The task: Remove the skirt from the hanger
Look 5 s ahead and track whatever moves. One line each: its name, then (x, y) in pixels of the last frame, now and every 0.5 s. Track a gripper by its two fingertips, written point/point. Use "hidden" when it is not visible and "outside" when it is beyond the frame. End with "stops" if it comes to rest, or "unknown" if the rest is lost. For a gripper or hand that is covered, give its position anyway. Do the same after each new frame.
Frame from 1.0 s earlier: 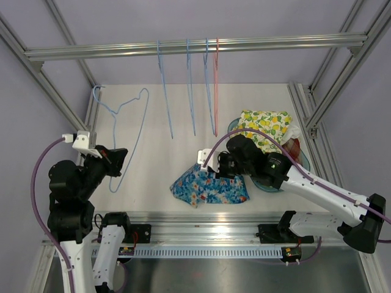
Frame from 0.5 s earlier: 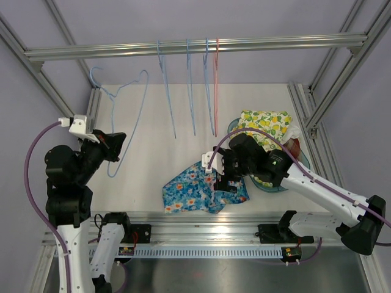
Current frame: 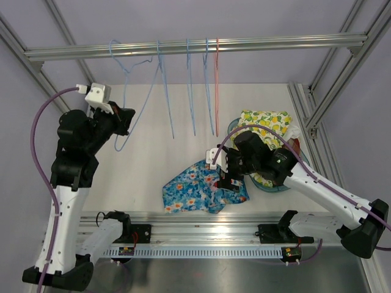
blue floral skirt: (204, 187) (204, 187) (204, 187) (204, 187) (200, 187) (214, 203) (240, 177) (263, 138) (264, 138) (265, 148) (268, 146)
robot's left gripper: (133, 110)/(133, 110) (139, 107)/(140, 107) (117, 112)/(142, 114) (105, 149)/(129, 148) (105, 158)/(127, 156) (113, 161)/(134, 161) (117, 157)/(139, 159) (117, 153)/(139, 156) stops
robot's right gripper: (219, 187)/(219, 163) (221, 187)/(221, 163) (222, 201)/(216, 178) (220, 197)/(208, 178) (213, 197)/(208, 191) (220, 188)/(220, 188) (253, 169)/(253, 169) (279, 134)/(279, 134) (276, 128)/(276, 128) (267, 149)/(267, 149) (267, 146)/(271, 145)

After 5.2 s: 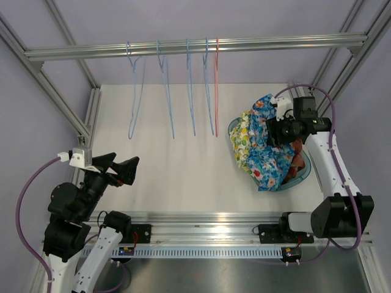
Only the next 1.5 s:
robot's left gripper: (116, 153)/(138, 156) (113, 152)/(135, 154) (97, 161)/(121, 157) (79, 167)/(106, 160)
robot's right gripper: (268, 143)/(279, 138) (269, 133)/(288, 123) (272, 118)/(295, 113) (286, 111)/(312, 114)

